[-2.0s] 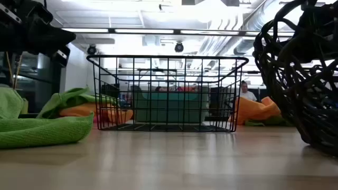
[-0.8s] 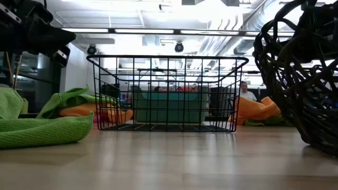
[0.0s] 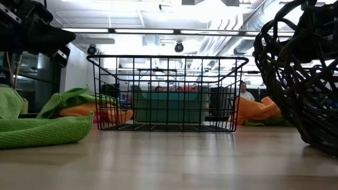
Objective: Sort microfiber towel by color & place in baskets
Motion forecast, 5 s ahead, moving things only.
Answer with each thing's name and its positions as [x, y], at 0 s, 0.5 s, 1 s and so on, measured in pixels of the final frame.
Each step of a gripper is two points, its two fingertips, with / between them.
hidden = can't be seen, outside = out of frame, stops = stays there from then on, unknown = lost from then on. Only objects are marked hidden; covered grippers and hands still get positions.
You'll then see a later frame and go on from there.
orange towel: [255, 110] [255, 110] [255, 110] [255, 110] [255, 110] [255, 110] [255, 109] [255, 106] [244, 61] [196, 41] [171, 54]
robot's right gripper: [264, 49]/[264, 49] [264, 49]/[264, 49] [264, 49]/[264, 49] [264, 41]/[264, 41] [252, 12]/[252, 12] [273, 66]/[277, 66] [267, 95]/[289, 100] [268, 102]/[273, 103] [244, 27]/[244, 28] [193, 19]/[193, 19] [183, 35]/[183, 35]

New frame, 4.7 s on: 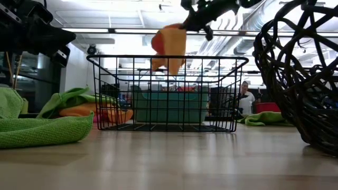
orange towel: [169, 47] [172, 59] [174, 70] [177, 82] [181, 92] [181, 97] stops
green towel: [269, 119] [269, 119] [269, 119] [269, 119] [269, 119] [269, 119] [269, 119] [269, 119] [245, 83] [200, 36] [184, 55]
robot's right gripper: [181, 29]/[181, 29] [180, 35]/[180, 35] [178, 47]/[178, 47] [179, 65]/[179, 65] [178, 74]/[182, 78] [198, 59]/[207, 65] [256, 95]/[273, 96] [261, 123]/[280, 124] [253, 92]/[253, 92] [211, 11]/[211, 11] [190, 37]/[190, 43]

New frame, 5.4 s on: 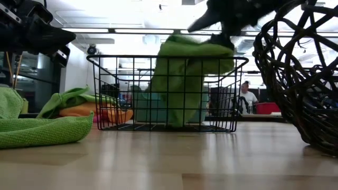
green towel: [186, 77] [183, 90] [179, 103] [177, 113] stops
green towel: [75, 102] [75, 102] [75, 102] [75, 102] [75, 102] [75, 102] [75, 102] [74, 104] [83, 87] [115, 46] [151, 42]
robot's left gripper: [74, 37]/[74, 37] [74, 37]/[74, 37] [74, 37]/[74, 37] [74, 37]/[74, 37] outside [104, 7]/[104, 7] [101, 66]/[106, 65] [86, 96]/[93, 97] [90, 97]/[90, 97] [111, 16]/[111, 16] outside
robot's right gripper: [188, 29]/[193, 48] outside/[195, 11] [215, 7]/[227, 30] [250, 60]/[256, 68] [227, 23]/[229, 39] [213, 24]/[217, 37] [213, 29]/[216, 42] [218, 38]/[221, 50] [217, 33]/[219, 46] outside/[221, 13] [221, 3]/[222, 15]

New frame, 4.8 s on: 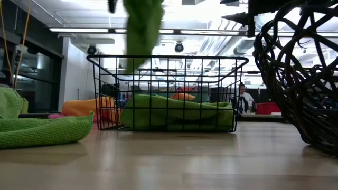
green towel: [143, 26] [165, 66] [170, 84] [173, 95] stops
orange towel: [97, 110] [97, 110] [97, 110] [97, 110] [96, 109] [95, 107] [116, 75] [154, 42] [173, 44] [164, 71] [158, 84]
robot's left gripper: outside [169, 44]/[169, 44] [158, 42]/[162, 33] [109, 71]/[116, 70] [100, 94]/[106, 94] [104, 105]/[106, 106] [119, 41]/[120, 41] [163, 3]/[163, 3] [168, 11]/[168, 11] [166, 51]/[166, 51] [150, 77]/[153, 75]
robot's right gripper: [221, 3]/[222, 15] outside/[221, 12] outside/[220, 10] outside/[220, 10] [219, 4]/[219, 16] [219, 6]/[220, 18] outside/[225, 3] outside outside outside outside/[226, 9]

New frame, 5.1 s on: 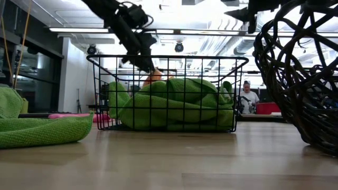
pink towel: [82, 118] [82, 118] [82, 118] [82, 118] [82, 118] [82, 118] [82, 118] [83, 116] [111, 63] [141, 41] hidden
robot's left gripper: [149, 72]/[153, 70] [154, 62]/[158, 53] [160, 90]/[160, 90] [163, 99]/[163, 99] [131, 53]/[132, 53] [84, 90]/[92, 91] [83, 114]/[93, 116] [87, 119]/[88, 120] [107, 52]/[107, 52] [169, 5]/[169, 5] outside
robot's right gripper: [222, 0]/[223, 12] [220, 4]/[221, 15] [219, 6]/[221, 17] [219, 6]/[221, 17] [219, 6]/[221, 17] [219, 10]/[221, 21] [219, 11]/[221, 22] [219, 11]/[221, 22] [219, 9]/[220, 20] outside outside

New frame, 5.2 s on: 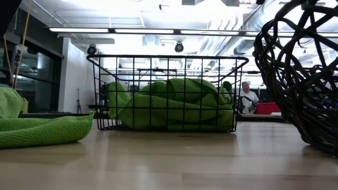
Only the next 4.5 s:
pink towel: hidden [313, 66] [318, 78] stops
orange towel: hidden hidden hidden hidden hidden hidden hidden [153, 12] [163, 30] [174, 54]
green towel: [33, 125] [33, 125] [33, 125] [33, 125] [33, 125] [33, 125] [33, 119] [33, 112] stops
robot's left gripper: outside outside outside outside outside outside outside outside outside [181, 20]/[181, 20]

